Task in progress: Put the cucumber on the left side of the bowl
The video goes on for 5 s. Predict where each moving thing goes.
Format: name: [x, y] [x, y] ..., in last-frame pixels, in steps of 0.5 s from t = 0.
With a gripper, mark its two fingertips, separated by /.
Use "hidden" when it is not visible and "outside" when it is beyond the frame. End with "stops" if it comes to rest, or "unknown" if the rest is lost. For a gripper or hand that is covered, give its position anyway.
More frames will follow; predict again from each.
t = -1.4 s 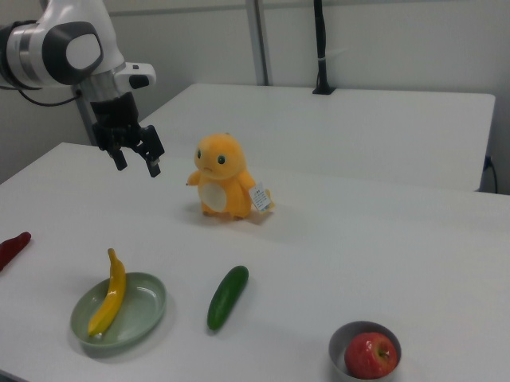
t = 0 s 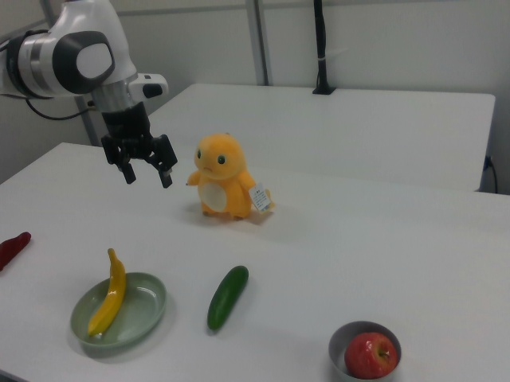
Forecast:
green cucumber: [228, 298] [228, 298] [228, 298] [228, 298] [228, 298] [232, 299] [237, 302] [253, 314] [278, 333] [289, 340] [297, 347]
black robot gripper: [131, 183]/[167, 187] [156, 213]/[194, 216] [182, 244]/[220, 245] [196, 266]/[235, 266] [201, 282]/[240, 283] [211, 290]/[244, 291] [222, 296]/[248, 298] [243, 310]/[264, 312] [269, 330]/[291, 332] [280, 335]/[303, 339] [284, 338]/[312, 342]

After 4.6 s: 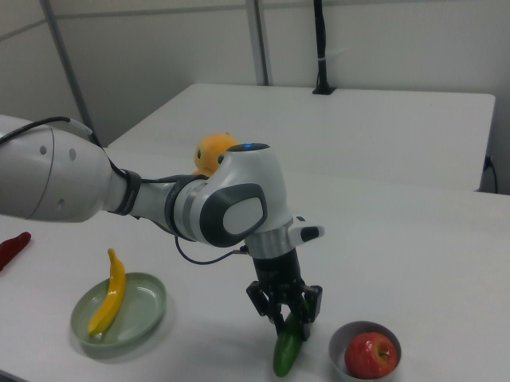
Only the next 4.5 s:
green cucumber: [292, 341] [298, 348] [304, 354] [309, 359] [308, 357] stops
black robot gripper: [282, 337]/[305, 340] [284, 339]/[313, 342] [286, 341]/[321, 345] [283, 334]/[323, 340] [250, 283]/[287, 292] [217, 232]/[252, 245] [182, 194]/[215, 209] [140, 183]/[173, 195] [136, 184]/[169, 195] [133, 187]/[167, 197]

